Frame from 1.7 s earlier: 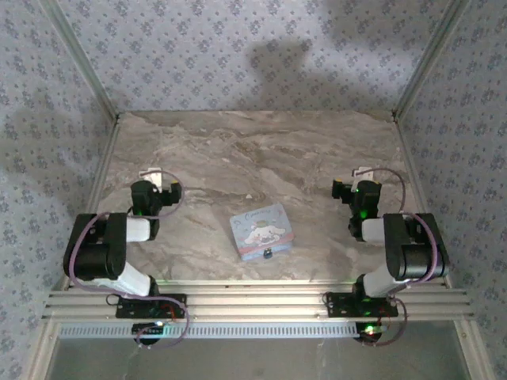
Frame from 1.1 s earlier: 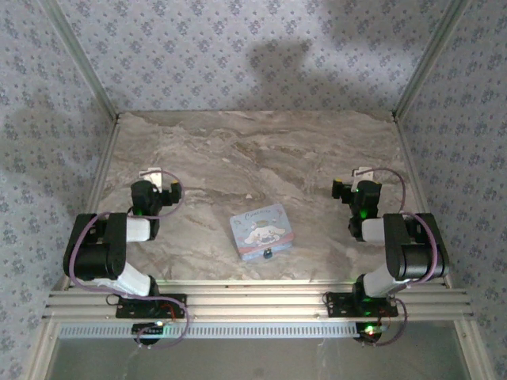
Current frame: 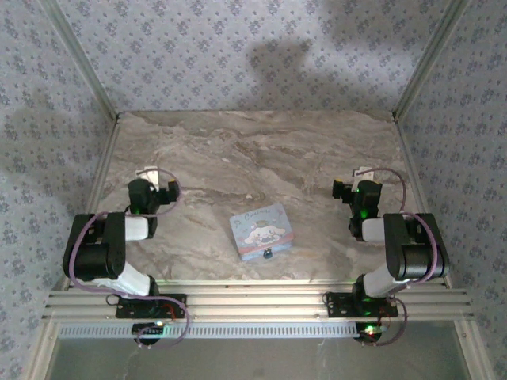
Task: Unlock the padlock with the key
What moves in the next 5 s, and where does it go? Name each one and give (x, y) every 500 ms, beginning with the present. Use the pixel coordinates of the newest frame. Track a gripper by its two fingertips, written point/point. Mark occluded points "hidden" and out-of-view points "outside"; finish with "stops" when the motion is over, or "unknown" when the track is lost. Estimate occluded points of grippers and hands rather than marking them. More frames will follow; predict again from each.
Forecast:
blue cartoon tin box: (262, 232) (262, 232) (263, 231) (265, 223) (267, 214) (269, 194) (271, 175) stops
small dark padlock: (268, 253) (268, 253) (268, 252) (269, 244) (269, 234) (269, 215) (269, 195) stops
robot's left gripper: (145, 182)/(171, 180) (150, 169)/(171, 164) (219, 217)/(234, 216) (231, 235)/(239, 233) (243, 204)/(249, 202) (247, 163)/(258, 161) (187, 145)/(201, 138) (177, 137)/(185, 132) (177, 143)/(186, 139) (180, 144)/(187, 140) (188, 148)/(189, 148)
robot's right gripper: (341, 180)/(368, 182) (343, 157)/(371, 162) (286, 199)/(309, 199) (269, 224)/(287, 222) (281, 199)/(294, 201) (282, 166)/(298, 171) (301, 159)/(322, 166) (302, 192)/(323, 200) (301, 193)/(323, 200) (299, 192)/(320, 199) (295, 192)/(317, 199)

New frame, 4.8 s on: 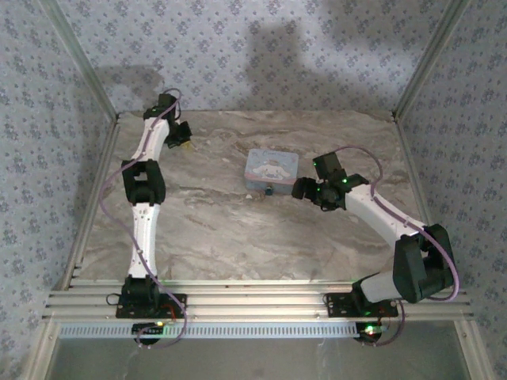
small silver key: (191, 146) (200, 155) (210, 164) (231, 168) (234, 183) (231, 189) (231, 194) (251, 192) (282, 191) (285, 199) (283, 199)
robot's left gripper: (186, 142)/(186, 142) (191, 169)/(191, 169) (206, 166)/(206, 166) (226, 170)/(226, 170) (229, 185)/(229, 185) (225, 190)/(225, 190) (226, 198)/(226, 198) (214, 184)/(228, 189) (250, 193)/(261, 206) (273, 199)/(280, 211) (277, 194)/(285, 206)
robot's right gripper: (297, 192)/(319, 200) (296, 194)/(317, 202) (296, 204)/(315, 212) (286, 192)/(300, 197) (251, 182)/(263, 183) (232, 185)/(241, 187) (230, 189)/(230, 189) (262, 179)/(262, 179) (291, 183)/(291, 183) (289, 190)/(289, 190) (284, 192)/(284, 192)

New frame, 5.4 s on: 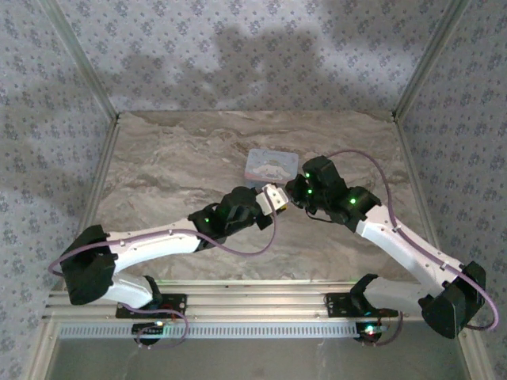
small silver key: (286, 202) hidden (242, 192) (243, 185) (244, 179) (246, 180) (246, 180) (247, 177) (251, 183) (251, 183) (250, 178)
robot's left gripper: (280, 194)/(284, 201) (282, 197)/(282, 198) (239, 191)/(239, 191) (237, 186)/(238, 186) (240, 172)/(240, 173) (244, 180)/(244, 180) (245, 181)/(245, 182) (246, 176)/(246, 179) (231, 178)/(240, 186) (245, 178)/(248, 185) (249, 173)/(250, 178)
robot's right gripper: (285, 191)/(285, 191) (285, 191)/(286, 193) (286, 185)/(295, 192) (273, 187)/(284, 191) (258, 177)/(264, 175) (251, 168)/(255, 163) (243, 175)/(244, 173) (245, 170)/(245, 170) (257, 174)/(257, 174) (251, 172)/(251, 172) (251, 169)/(251, 169)

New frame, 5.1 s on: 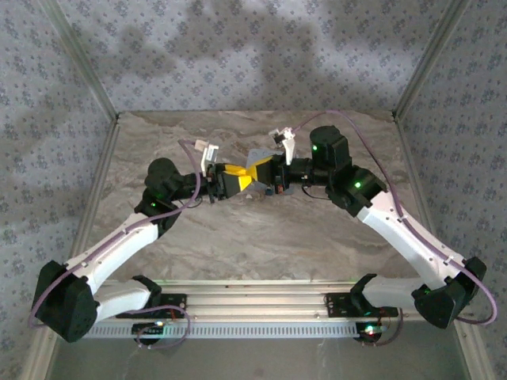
blue cartoon tin box: (272, 171) (272, 171) (272, 171) (272, 171) (272, 171) (272, 171) (272, 171) (272, 170) (268, 171) (260, 179) (256, 184)
small dark padlock: (269, 191) (269, 191) (269, 191) (269, 191) hidden hidden hidden hidden hidden hidden (252, 203)
small silver key: (250, 177) (253, 178) (254, 179) (245, 180) (224, 196) (218, 204) (217, 206) (217, 207) (221, 213) (228, 219) (236, 215)
robot's left gripper: (250, 174)/(251, 178) (252, 176)/(252, 179) (252, 178)/(252, 178) (237, 175)/(238, 176) (219, 198)/(219, 198) (214, 205)/(215, 205) (214, 206)/(214, 206) (214, 207)/(214, 207) (214, 214)/(215, 214) (226, 220)/(226, 220) (234, 218)/(234, 218)
robot's right gripper: (251, 169)/(251, 169) (250, 166)/(250, 166) (250, 166)/(250, 166) (252, 164)/(264, 159) (259, 191)/(271, 191) (262, 192)/(274, 193) (265, 190)/(276, 191) (266, 192)/(273, 193) (261, 192)/(265, 192) (252, 200)/(256, 200) (247, 200)/(250, 202)

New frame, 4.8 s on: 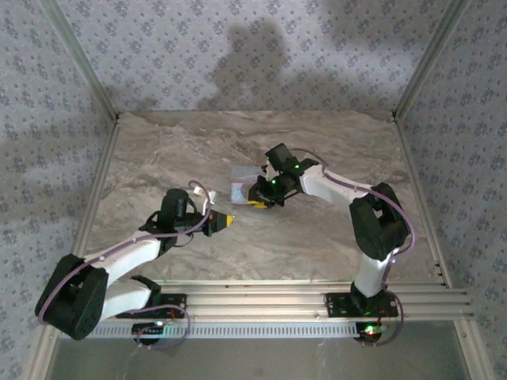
small silver key: (234, 218) (239, 211) (243, 205) stops
robot's left gripper: (231, 218)/(231, 218) (237, 215)/(237, 215) (241, 211)/(241, 211) (242, 208)/(242, 208) stops

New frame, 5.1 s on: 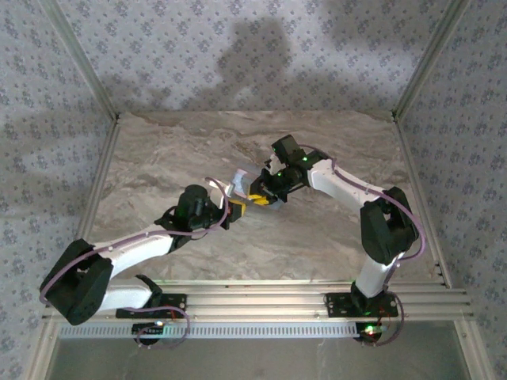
small dark padlock: (253, 200) (253, 200) (253, 200) (253, 199) (253, 199) (253, 199) (254, 200) (252, 199) (253, 200) (255, 213) (255, 217)
small silver key: (246, 203) (246, 204) (249, 203) (250, 201) (250, 201) (250, 201) (251, 202) (250, 200) (250, 202) (252, 214) (253, 219)
robot's left gripper: (244, 206)/(244, 206) (245, 207)/(245, 207) (246, 205)/(246, 205) (248, 204)/(248, 205) (248, 204)/(248, 204) (247, 203)/(247, 203) (249, 204)/(250, 204) (247, 201)/(247, 201) (247, 203)/(247, 203) (250, 218)/(250, 218) (249, 220)/(250, 220)
robot's right gripper: (250, 198)/(253, 200) (250, 198)/(253, 201) (250, 198)/(253, 200) (250, 197)/(254, 199) (250, 197)/(254, 199) (250, 197)/(254, 199) (250, 199)/(253, 201) (249, 197)/(252, 199) (250, 199)/(253, 201) (250, 211)/(258, 215) (257, 213)/(272, 220)

